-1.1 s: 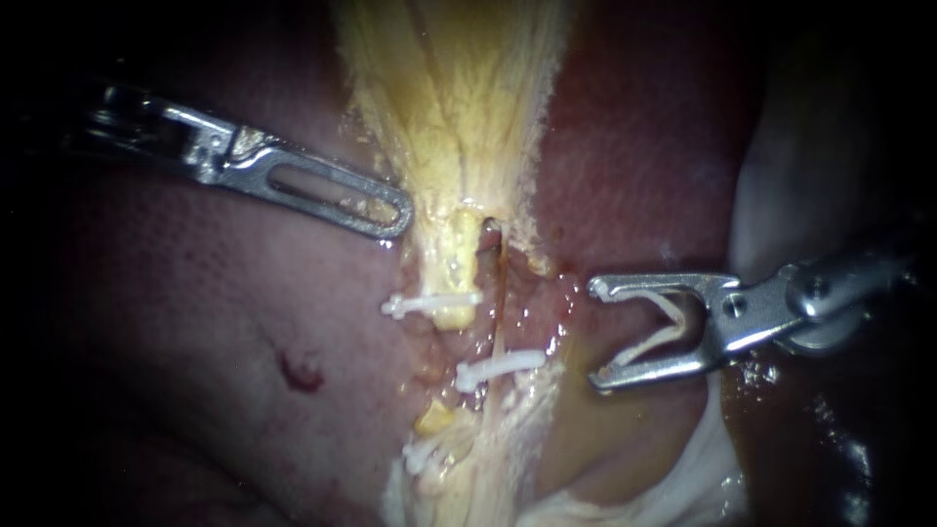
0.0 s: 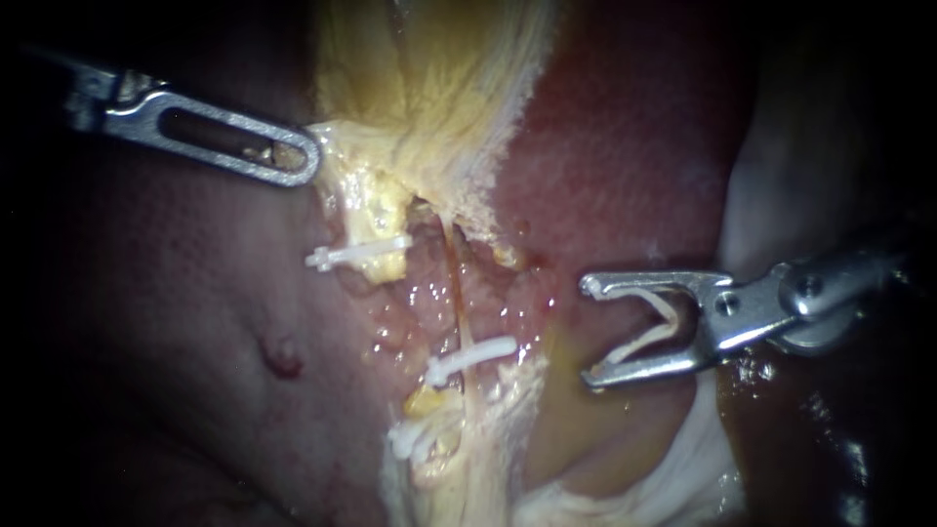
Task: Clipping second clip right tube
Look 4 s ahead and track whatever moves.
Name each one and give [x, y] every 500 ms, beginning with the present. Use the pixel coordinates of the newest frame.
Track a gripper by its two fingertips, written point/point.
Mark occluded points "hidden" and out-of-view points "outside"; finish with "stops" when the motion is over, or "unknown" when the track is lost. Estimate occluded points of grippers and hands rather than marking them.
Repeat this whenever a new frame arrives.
white surgical clip: [635, 322] [586, 330] [534, 332] [499, 338] [476, 347] [472, 362] stops
right gripper: [581, 284]/[584, 382] [536, 297]/[533, 386] [488, 302]/[484, 384] [451, 312]/[453, 390] [425, 325]/[434, 401] [418, 341]/[433, 416] [416, 356]/[437, 429] [418, 363]/[435, 418] [420, 369]/[428, 394]

